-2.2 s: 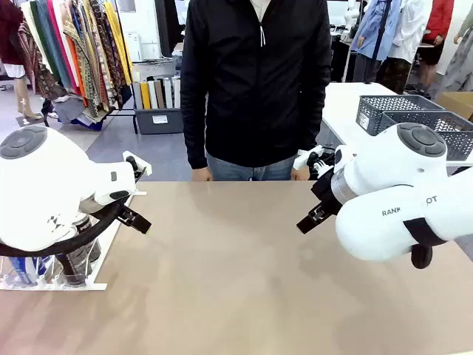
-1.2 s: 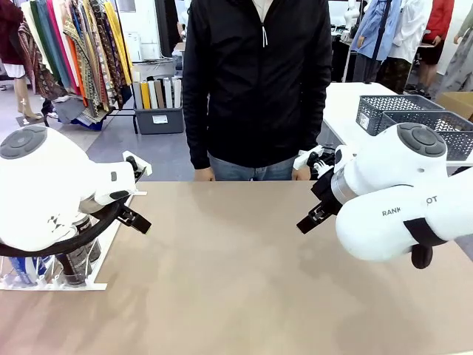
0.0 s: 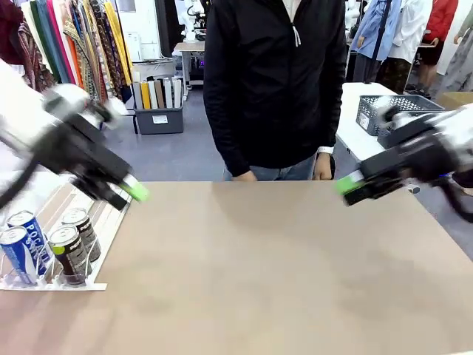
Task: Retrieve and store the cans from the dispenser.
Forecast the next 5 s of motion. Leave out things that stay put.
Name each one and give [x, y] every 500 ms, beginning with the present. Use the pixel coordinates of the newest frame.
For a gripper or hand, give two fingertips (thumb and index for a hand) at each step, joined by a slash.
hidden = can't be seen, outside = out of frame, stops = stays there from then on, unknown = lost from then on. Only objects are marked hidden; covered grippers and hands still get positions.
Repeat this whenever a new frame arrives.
gray plastic basket: [429, 135] [429, 135] [429, 135] [429, 135] [422, 150] [413, 167] [383, 207] [380, 222] stops
hand on the left: [256, 184]/[251, 192] [334, 169]/[330, 176] [403, 138]/[399, 147] [413, 124]/[431, 143] [388, 135]/[404, 153] [359, 142]/[373, 159] [326, 166]/[326, 186] [328, 166]/[319, 198] [265, 170]/[256, 182] [224, 181]/[218, 188] [199, 190]/[194, 198]
hand on the right: [315, 179]/[321, 186] [344, 147]/[353, 152] [377, 123]/[384, 113] [396, 115]/[398, 112] [387, 124]/[392, 122] [382, 135]/[389, 134] [372, 164]/[387, 163] [378, 178]/[388, 175] [337, 166]/[351, 171] [306, 173]/[316, 180] [285, 183]/[291, 191]
robot's left gripper: [155, 216]/[136, 221] outside outside outside outside [64, 224]/[31, 224] [68, 224]/[35, 224] [76, 243]/[40, 244] [81, 246]/[45, 246] [86, 245]/[50, 244] [85, 246]/[49, 245]
robot's right gripper: [336, 209]/[324, 200] outside outside stops

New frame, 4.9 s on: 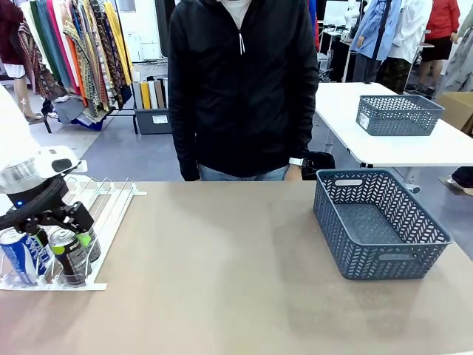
black Pepsi can: [69, 256] [69, 256] [61, 244] [28, 191] [25, 179] [79, 180] [180, 212] [245, 246] [242, 248] stops
black Pepsi can: [82, 235] [82, 235] [79, 240] [68, 257] stops
hand on the left: [200, 191]/[195, 198] [195, 189]/[190, 197] [197, 186]/[192, 194] [200, 187]/[194, 195] [221, 189]/[216, 198] [239, 188]/[234, 196] [235, 186]/[230, 194] [223, 185]/[217, 193] [215, 185]/[210, 193] [215, 185]/[210, 193] [222, 184]/[214, 194]
hand on the right: [285, 183]/[291, 191] [281, 183]/[287, 191] [276, 183]/[282, 191] [284, 182]/[290, 191] [306, 180]/[312, 188] [325, 181]/[330, 189] [322, 183]/[327, 190] [311, 183]/[316, 190] [306, 181]/[312, 190] stops
robot's left gripper: [85, 245]/[49, 245] [81, 248]/[56, 248] [78, 245]/[53, 244] [34, 185]/[3, 182] [26, 168]/outside [41, 168]/[11, 167] [240, 213]/[217, 201] [252, 250]/[233, 237] [253, 250]/[234, 237] [256, 248]/[232, 233] [262, 190]/[226, 176]

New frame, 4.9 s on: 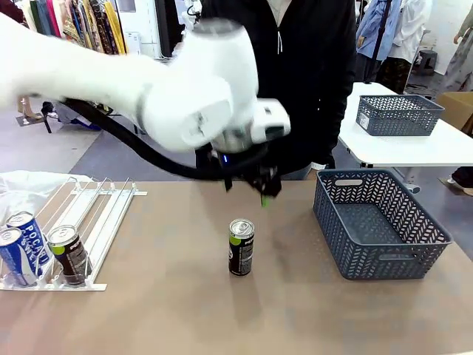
black Pepsi can: [241, 247] [241, 247] [254, 235] [288, 206] [334, 187] [370, 196] stops
hand on the left: [217, 184]/[212, 192] [238, 185]/[224, 203] [262, 192]/[242, 214] [292, 184]/[287, 203] [336, 171]/[344, 189] [368, 177]/[381, 194] [277, 173]/[277, 182] [204, 188]/[199, 196] [194, 192]/[189, 200] [198, 192]/[192, 200] [203, 193]/[198, 200]
hand on the right: [307, 183]/[313, 191] [305, 182]/[311, 190] [305, 180]/[310, 189] [308, 179]/[312, 187] [310, 177]/[315, 185] [313, 177]/[318, 184] [302, 180]/[307, 188] [289, 182]/[295, 190] [287, 183]/[293, 191] [289, 185]/[295, 193] [293, 185]/[299, 193]
robot's left gripper: [263, 211]/[230, 196] [146, 112]/[119, 122] outside outside outside outside [57, 210]/[14, 205] [53, 208]/[11, 206] [76, 227]/[38, 224] [87, 246]/[49, 244] [85, 248]/[47, 246]

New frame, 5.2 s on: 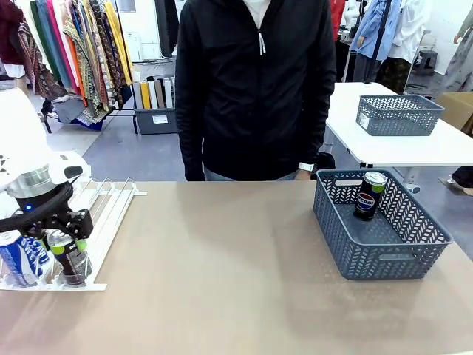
black Pepsi can: [69, 256] [67, 256] [45, 210] [25, 172] [71, 181] [187, 212] [226, 234] [230, 234] stops
hand on the left: [205, 193]/[200, 200] [220, 192]/[215, 200] [221, 190]/[215, 198] [222, 189]/[217, 197] [222, 189]/[217, 197] [222, 189]/[217, 197] [221, 189]/[216, 197] [219, 189]/[214, 197] [218, 187]/[213, 196] [235, 178]/[230, 184] [248, 188]/[231, 196]
hand on the right: [295, 185]/[300, 193] [308, 185]/[313, 193] [309, 185]/[314, 193] [309, 184]/[314, 192] stops
robot's left gripper: [83, 250]/[50, 248] [81, 252]/[55, 251] [62, 219]/[33, 217] [31, 164]/outside [42, 169]/[9, 168] [198, 209]/[174, 202] [237, 237]/[217, 227] [242, 236]/[222, 225] [245, 236]/[219, 222] [244, 213]/[212, 200] [147, 115]/[124, 129]

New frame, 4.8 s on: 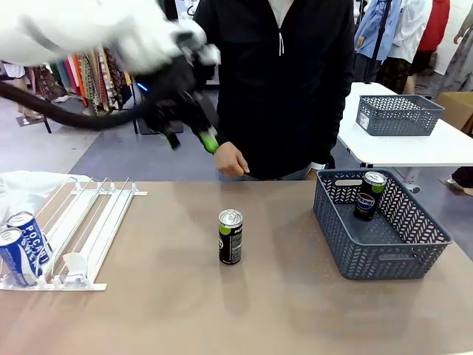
black Pepsi can: [230, 237] [230, 237] [265, 212] [330, 210] [356, 210] stops
hand on the left: [248, 172]/[242, 175] [248, 213]/[214, 228] [268, 187]/[265, 208] [332, 186]/[338, 203] [328, 174]/[333, 187] [259, 165]/[254, 173] [203, 184]/[198, 192] [197, 189]/[192, 197] [218, 169]/[215, 178] [287, 169]/[284, 188] [325, 179]/[326, 206]
hand on the right: [306, 183]/[311, 191] [307, 181]/[312, 189] [309, 179]/[313, 187] [311, 177]/[315, 184] [306, 177]/[311, 185] [294, 180]/[299, 188] [285, 182]/[291, 190] [287, 182]/[293, 190] [299, 176]/[307, 180] [370, 174]/[380, 186] [395, 184]/[407, 186]
robot's left gripper: [213, 157]/[181, 154] outside outside outside outside outside outside outside outside [21, 240]/outside [36, 242]/outside

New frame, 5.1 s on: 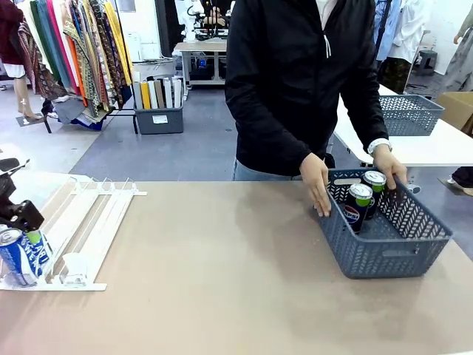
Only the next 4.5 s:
gray plastic basket: [381, 223] [408, 178] [421, 147] [425, 137] [429, 136] stops
black Pepsi can: [370, 195] [384, 156] [392, 135] [397, 130] [403, 131] stops
black Pepsi can: [356, 209] [390, 167] [409, 142] [415, 135] [421, 135] stops
blue Pocari Sweat can: [18, 257] [17, 257] [16, 257] [15, 257] [15, 257] hidden hidden hidden hidden [246, 218]
blue Pocari Sweat can: [30, 239] [30, 239] [30, 239] [31, 239] [29, 242] [23, 250] [18, 257] stops
hand on the left: [327, 182]/[330, 209] [363, 150]/[379, 170] [403, 133]/[420, 146] [421, 128]/[437, 139] [391, 138]/[403, 149] [296, 161]/[300, 171] [202, 185]/[197, 193] [202, 183]/[197, 191] [202, 180]/[197, 188] [202, 178]/[197, 186]
hand on the right: [392, 188]/[404, 185] [395, 137]/[409, 139] [391, 117]/[400, 117] [390, 113]/[396, 112] [378, 124]/[383, 125] [334, 152]/[340, 156] [290, 180]/[296, 188] [294, 179]/[300, 185] [298, 178]/[303, 182] [302, 177]/[306, 179]
robot's left gripper: [35, 243]/outside [32, 252]/outside [31, 252]/outside [27, 251]/[2, 251] [26, 249]/outside outside outside outside [58, 156]/[31, 159] [259, 220]/[239, 211]

